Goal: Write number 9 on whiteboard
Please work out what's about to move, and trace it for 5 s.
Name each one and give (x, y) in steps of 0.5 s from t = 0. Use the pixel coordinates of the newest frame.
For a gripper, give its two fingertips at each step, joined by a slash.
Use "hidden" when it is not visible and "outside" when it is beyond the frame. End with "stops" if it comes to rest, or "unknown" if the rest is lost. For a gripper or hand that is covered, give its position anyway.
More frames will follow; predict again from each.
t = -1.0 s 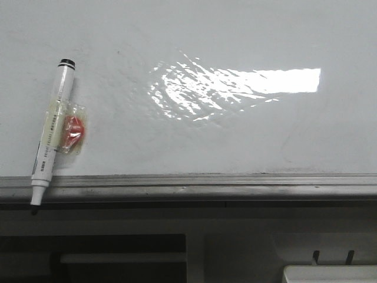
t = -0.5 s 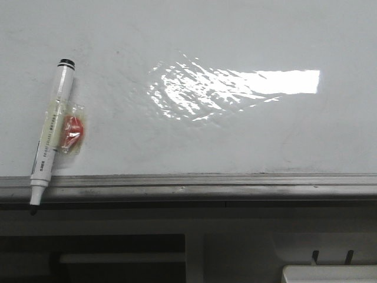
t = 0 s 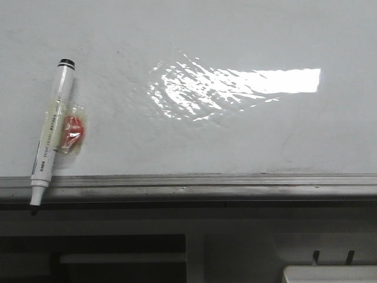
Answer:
white marker with taped red magnet: (54, 131) (54, 131) (54, 131) (54, 131) (54, 131) (54, 131) (54, 131) (54, 131) (57, 130) (72, 120) (114, 73)
left gripper: outside outside outside outside outside outside (25, 133)/(12, 130) (61, 143)/(42, 137) (65, 151)/(46, 144) (77, 148)/(57, 136) (110, 113)/(89, 87)

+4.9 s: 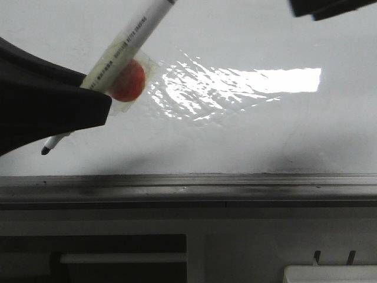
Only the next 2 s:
white marker with taped red magnet: (112, 71) (123, 83) (136, 47) (150, 10) (160, 2)
left gripper: (108, 110)/(87, 85) (116, 124)/(98, 94) (70, 77)/(54, 55) (24, 30)/(10, 17) outside
right gripper: (295, 10)/(315, 16) (128, 40)/(181, 45) outside outside outside

